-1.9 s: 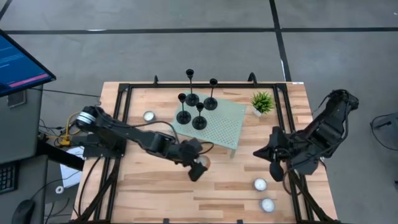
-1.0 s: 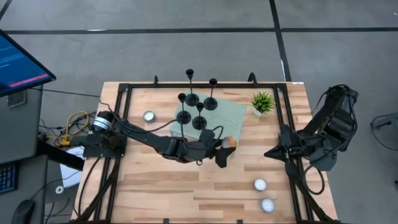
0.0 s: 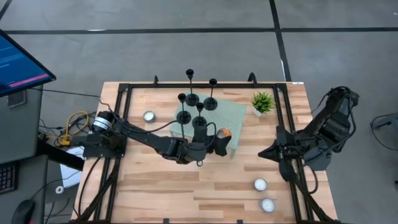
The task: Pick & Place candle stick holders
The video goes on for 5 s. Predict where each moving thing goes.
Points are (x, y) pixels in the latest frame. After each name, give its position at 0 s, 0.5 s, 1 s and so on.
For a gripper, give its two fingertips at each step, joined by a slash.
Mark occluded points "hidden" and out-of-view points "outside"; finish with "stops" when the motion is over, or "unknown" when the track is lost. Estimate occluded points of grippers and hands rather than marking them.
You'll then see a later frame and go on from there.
orange candle tin: (224, 134) (223, 139) (225, 145) (224, 145) (223, 144) (223, 144) (223, 144) (223, 144) (223, 144) (223, 144) (227, 141)
left gripper: (231, 136)/(217, 134) (231, 143)/(218, 136) (232, 151)/(220, 141) (231, 150)/(219, 140) (230, 149)/(218, 139) (229, 148)/(218, 138) (229, 148)/(218, 138) (229, 147)/(218, 137) (229, 147)/(218, 137) (229, 148)/(217, 137) (229, 152)/(219, 140)
right gripper: (258, 155)/(258, 153) (246, 157)/(245, 152) (240, 156)/(240, 138) (234, 153)/(233, 138) (229, 149)/(226, 137) (223, 146)/(220, 136) (221, 145)/(218, 138) (222, 143)/(221, 139) (222, 143)/(221, 139) (222, 143)/(221, 139) (225, 142)/(224, 138)

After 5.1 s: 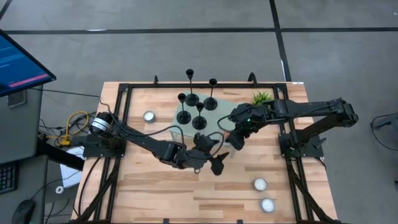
orange candle tin: (228, 140) (239, 119) (253, 105) (249, 112) (244, 114) (241, 116) stops
left gripper: (229, 152)/(220, 141) (221, 166)/(214, 152) (196, 177)/(191, 157) (186, 176)/(182, 154) (187, 175)/(182, 154) (187, 175)/(182, 154) (186, 175)/(182, 154) (186, 176)/(182, 154) (186, 176)/(182, 154) (175, 166)/(171, 147) (158, 148)/(152, 134)
right gripper: (226, 141)/(225, 138) (239, 120)/(238, 118) (252, 105)/(251, 103) (249, 111)/(249, 110) (244, 113)/(244, 111) (241, 114)/(241, 112) (240, 116)/(240, 114) (240, 118)/(240, 116) (242, 122)/(240, 118) (247, 125)/(246, 121) (254, 126)/(254, 124)

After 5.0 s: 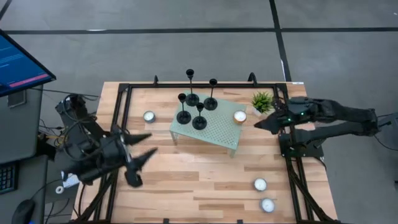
orange candle tin: (240, 117) (240, 117) (236, 114) (231, 110) (227, 106) stops
left gripper: (158, 148)/(152, 134) (154, 135)/(152, 131) (153, 132)/(151, 130) (151, 130)/(150, 128) (151, 126)/(150, 124) (152, 112)/(150, 110) (149, 95)/(143, 92) (152, 95)/(147, 92) (156, 95)/(152, 91) (156, 92)/(153, 89) (152, 86)/(148, 83)
right gripper: (254, 126)/(254, 124) (256, 125)/(255, 122) (247, 121)/(246, 118) (235, 117)/(234, 114) (232, 114)/(231, 111) (237, 115)/(235, 112) (248, 117)/(247, 115) (249, 118)/(248, 116) stops

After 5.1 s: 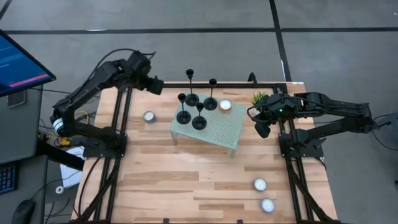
left gripper: (151, 85)/(147, 82) (149, 90)/(143, 85) (150, 97)/(145, 90) (147, 106)/(147, 95) (147, 113)/(152, 102) (147, 116)/(153, 105) (147, 116)/(153, 105) stops

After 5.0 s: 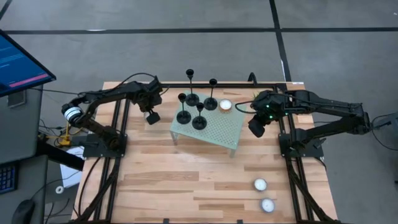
grey-green candle tin: (149, 116) (149, 116) (150, 116) (150, 116) (151, 116) (152, 116) (152, 117) (153, 120) (155, 135) (157, 158) (175, 165)
left gripper: (150, 116)/(153, 106) (150, 117)/(153, 107) (150, 116)/(153, 107) (150, 115)/(153, 108) (150, 115)/(152, 109) (150, 114)/(152, 111) (150, 115)/(152, 112) (151, 118)/(152, 115) (153, 133)/(154, 130) (154, 155)/(155, 152) (172, 163)/(174, 159)
right gripper: (251, 123)/(250, 121) (251, 123)/(250, 121) (251, 123)/(250, 121) (251, 123)/(250, 121) (251, 123)/(250, 121) (251, 123)/(250, 121) (251, 123)/(250, 121) (251, 123)/(250, 121) (250, 124)/(249, 122) (251, 130)/(250, 128) (259, 146)/(258, 143)

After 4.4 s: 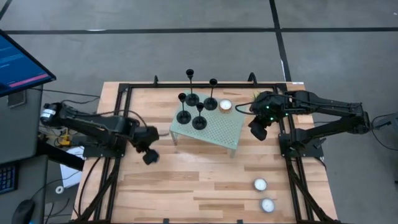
grey-green candle tin: (153, 156) (171, 163) (189, 171) (201, 175) (204, 176) stops
left gripper: (150, 154)/(151, 151) (169, 161)/(170, 158) (187, 169)/(188, 165) (199, 173)/(201, 170) (202, 174)/(203, 171) (202, 175)/(205, 170) (192, 178)/(191, 166) (184, 180)/(180, 165) (180, 179)/(177, 164) stops
right gripper: (249, 126)/(248, 124) (258, 142)/(256, 140) (266, 158)/(265, 156) (270, 170)/(269, 167) (270, 174)/(268, 172) (266, 182)/(264, 172) (237, 188)/(234, 173) (215, 186)/(212, 171) (206, 182)/(204, 170) (205, 178)/(204, 172) (206, 176)/(206, 172)

